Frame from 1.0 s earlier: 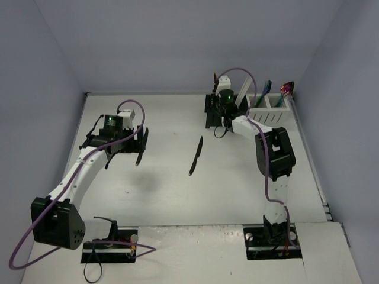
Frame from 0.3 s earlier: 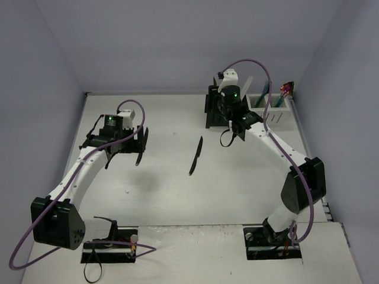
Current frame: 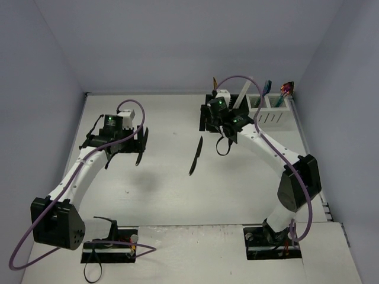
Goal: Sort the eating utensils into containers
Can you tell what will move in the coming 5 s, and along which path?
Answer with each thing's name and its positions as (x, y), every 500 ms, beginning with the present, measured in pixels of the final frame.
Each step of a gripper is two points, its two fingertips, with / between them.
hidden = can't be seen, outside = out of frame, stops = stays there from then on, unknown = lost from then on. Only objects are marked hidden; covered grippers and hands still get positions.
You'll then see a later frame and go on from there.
black knife: (197, 156) (197, 156) (196, 155) (192, 154) (195, 148) (221, 85) (223, 76) (220, 87) (221, 95) stops
robot's left gripper: (129, 147)/(144, 148) (129, 147)/(144, 148) (128, 147)/(144, 147) (128, 147)/(144, 148) (128, 147)/(144, 148) (128, 147)/(144, 147) (127, 148)/(143, 148) (127, 149)/(142, 149) (127, 151)/(143, 151) (132, 150)/(145, 151) (137, 151)/(145, 152)
robot's right gripper: (203, 126)/(216, 126) (193, 156)/(202, 157) (191, 160)/(198, 161) (192, 157)/(193, 157) (195, 154)/(196, 154) (214, 96)/(215, 95) (223, 80)/(224, 80) (219, 94)/(220, 94) (219, 88)/(231, 87) (243, 106)/(260, 106) (243, 121)/(259, 122)

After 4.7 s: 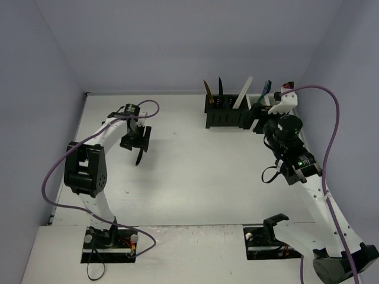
black knife: (143, 147) (142, 147) (142, 147) (157, 137) (176, 133) (183, 133) (190, 125) (205, 108) (226, 84) (224, 95) (223, 98)
robot's left gripper: (134, 150)/(146, 151) (138, 151)/(145, 151) (142, 150)/(144, 150) (150, 147)/(151, 147) (173, 140)/(174, 140) (179, 141)/(180, 141) (183, 138)/(184, 138) (150, 128)/(164, 130) (125, 141)/(140, 141) (124, 140)/(139, 140) (120, 138)/(136, 139)
robot's right gripper: (245, 111)/(262, 112) (243, 123)/(259, 123) (242, 126)/(259, 126) (227, 131)/(243, 130) (202, 125)/(216, 123) (185, 119)/(196, 118) (184, 123)/(184, 123) (205, 97)/(205, 97) (224, 74)/(224, 74) (216, 88)/(221, 89) (239, 88)/(258, 88)

